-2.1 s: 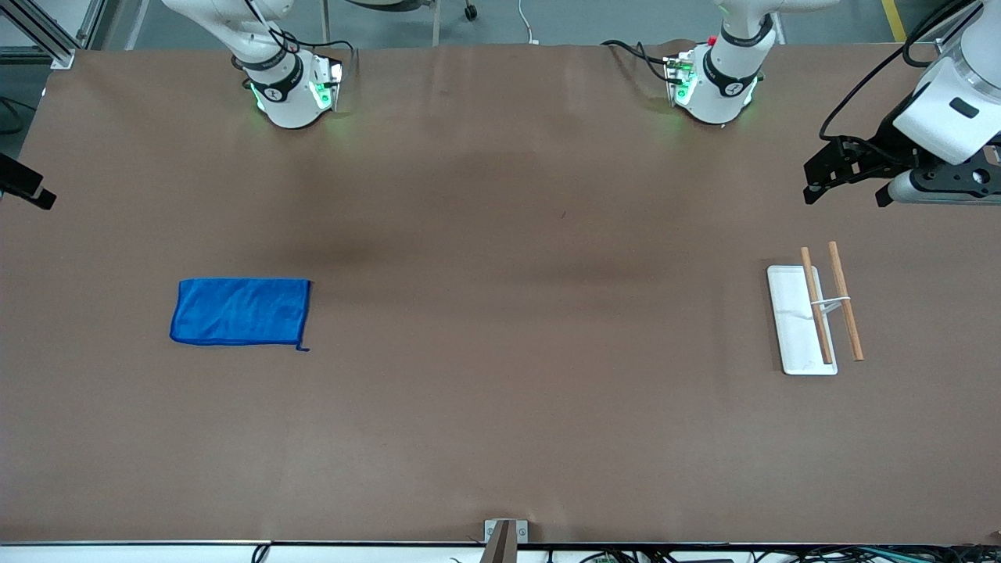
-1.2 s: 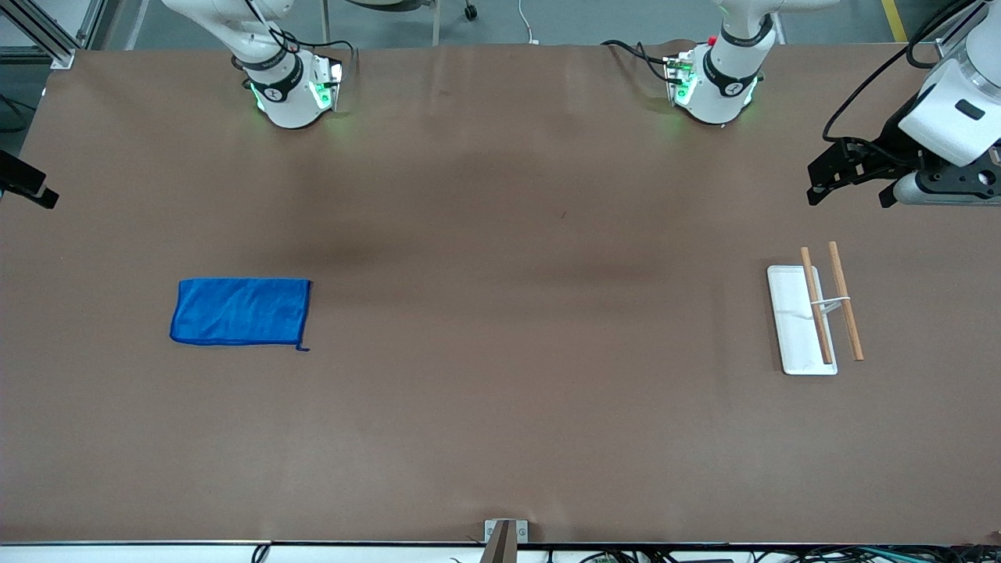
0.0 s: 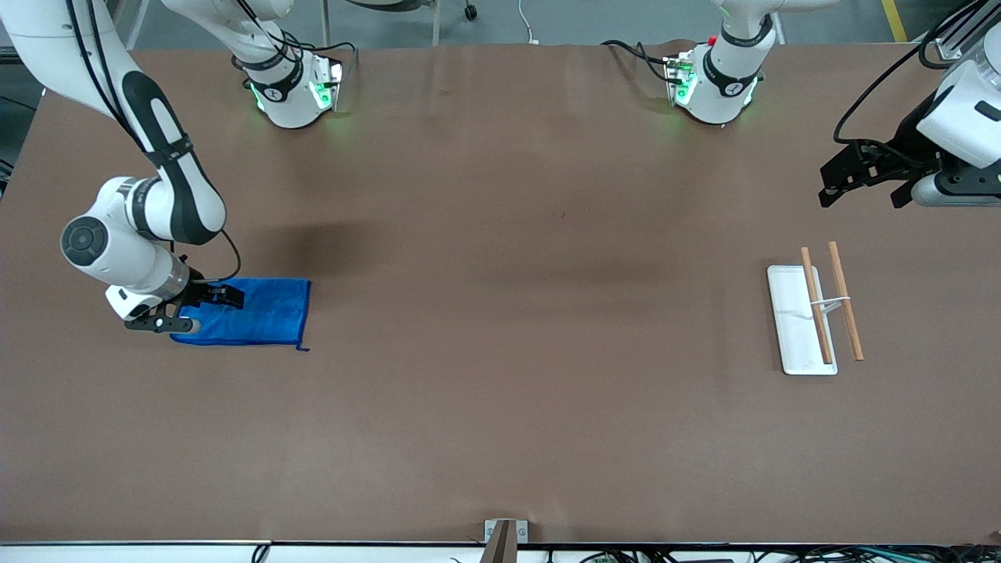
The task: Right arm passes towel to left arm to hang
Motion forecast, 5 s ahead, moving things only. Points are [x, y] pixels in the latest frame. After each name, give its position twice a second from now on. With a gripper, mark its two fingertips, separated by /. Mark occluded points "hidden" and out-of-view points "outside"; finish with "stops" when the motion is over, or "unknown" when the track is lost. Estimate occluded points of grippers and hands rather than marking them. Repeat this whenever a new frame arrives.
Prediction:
blue towel: [241, 311] [241, 311] [241, 311] [241, 312] [243, 313] [252, 311] [282, 300] [358, 281] [460, 256] [523, 228] [545, 206]
robot's left gripper: [824, 202]/[890, 203] [824, 202]/[890, 203] [824, 202]/[890, 203] [825, 202]/[890, 203] [825, 202]/[890, 203] [825, 202]/[890, 203] [827, 202]/[893, 203] [811, 199]/[877, 201] [759, 190]/[820, 201] [684, 182]/[725, 200] [663, 200]/[680, 215]
robot's right gripper: [198, 303]/[237, 304] [197, 304]/[235, 304] [201, 307]/[238, 307] [212, 308]/[243, 307] [228, 309]/[230, 309] [232, 304]/[233, 304] [256, 295]/[258, 295] [353, 282]/[355, 282] [466, 261]/[467, 260] [522, 218]/[522, 218] [549, 188]/[548, 187]

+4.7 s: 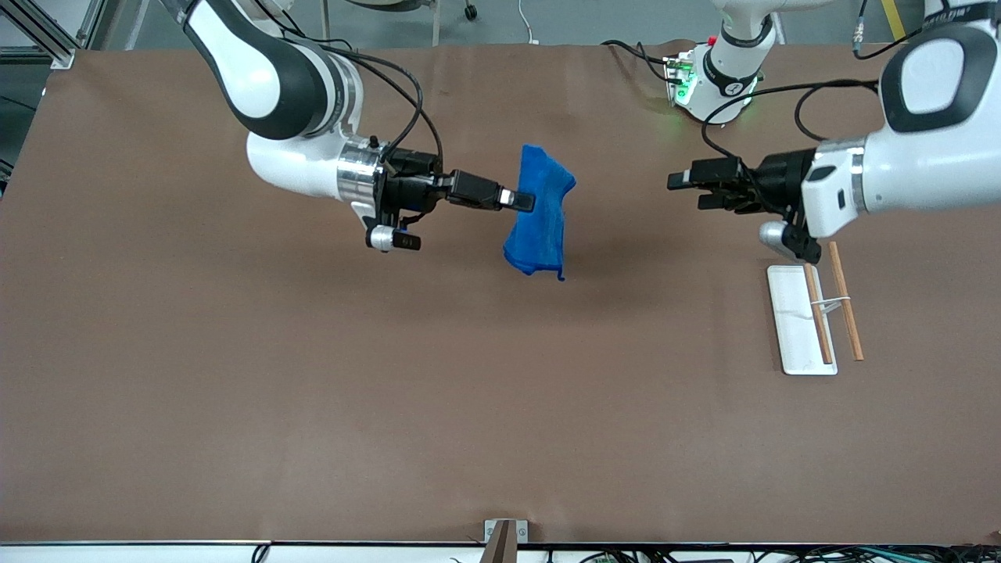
blue towel: [540, 213] [549, 200] [555, 192] [558, 188] [559, 186] [558, 191] [563, 187] [569, 180] [609, 202] [650, 225] [691, 248]
robot's left gripper: [670, 183]/[698, 202] [647, 203]/[657, 217] [636, 200]/[633, 212] [618, 188]/[605, 202] [574, 180]/[562, 196] [585, 183]/[571, 201] [589, 176]/[573, 195] [580, 171]/[571, 182] [597, 188]/[596, 188] [640, 191]/[640, 191] [709, 214]/[709, 215]
robot's right gripper: [535, 205]/[535, 204] [554, 185]/[554, 184] [558, 183]/[558, 182] [564, 176]/[564, 175] [564, 176]/[564, 175] [561, 183]/[560, 182] [562, 182]/[561, 181] [573, 169]/[573, 169] [572, 172]/[572, 171] [522, 234]/[525, 224] [408, 310]/[424, 293]

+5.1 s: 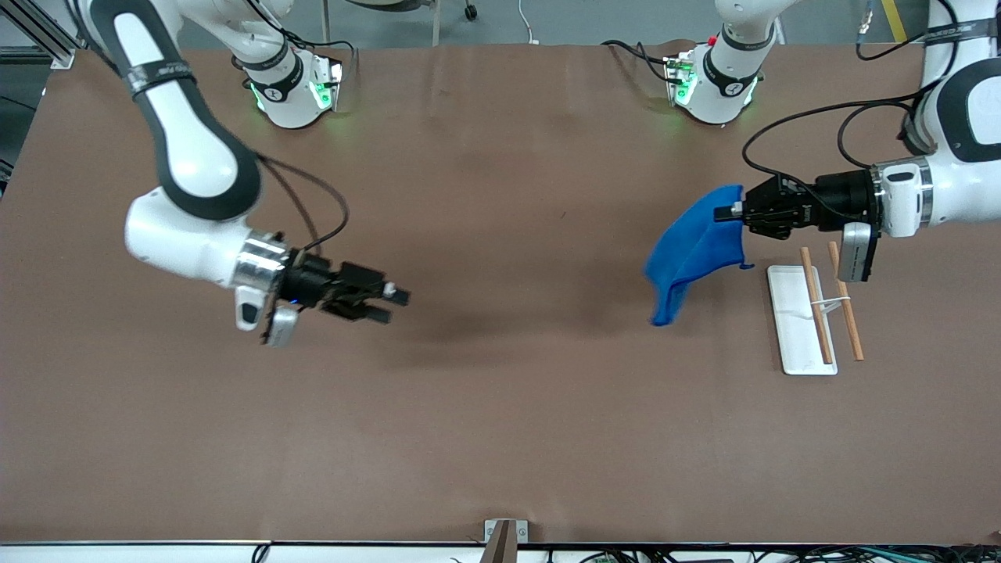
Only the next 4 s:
blue towel: [696, 250] [766, 277] [825, 300] [835, 304] [825, 300] stops
robot's left gripper: [714, 216]/[714, 217] [785, 249]/[785, 250] [866, 280]/[867, 280] [930, 268]/[931, 268] [919, 275]/[934, 279] [900, 290]/[945, 298] [862, 269]/[920, 269] [882, 217]/[949, 218] [868, 201]/[935, 201]
robot's right gripper: [393, 316]/[411, 299] [287, 340]/[322, 329] [161, 318]/[209, 319] [47, 231]/[104, 239] [15, 184]/[75, 193] outside/[54, 191] stops

